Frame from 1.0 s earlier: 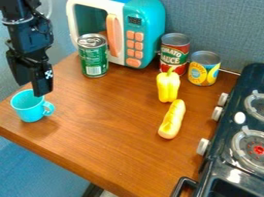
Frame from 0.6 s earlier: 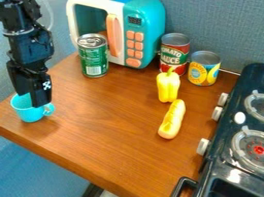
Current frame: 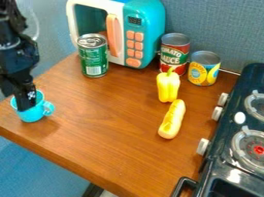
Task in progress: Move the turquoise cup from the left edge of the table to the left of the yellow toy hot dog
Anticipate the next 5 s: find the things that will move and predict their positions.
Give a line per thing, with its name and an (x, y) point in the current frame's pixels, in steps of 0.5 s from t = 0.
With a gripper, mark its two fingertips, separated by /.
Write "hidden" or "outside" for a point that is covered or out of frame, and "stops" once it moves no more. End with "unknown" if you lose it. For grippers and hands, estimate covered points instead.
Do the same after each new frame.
turquoise cup: (31, 106) (31, 106) (31, 106) (31, 107) (30, 107) (52, 98) (74, 89) (109, 107) (142, 134) (145, 136) (141, 137)
black robot gripper: (26, 109)/(8, 95) (30, 109)/(13, 95) (31, 114)/(15, 100) (33, 117)/(21, 105) (36, 115)/(28, 107) (56, 105)/(50, 98) (77, 95)/(71, 88) (111, 114)/(107, 107) (144, 145)/(140, 138) (145, 147)/(140, 137) (135, 138)/(125, 123)

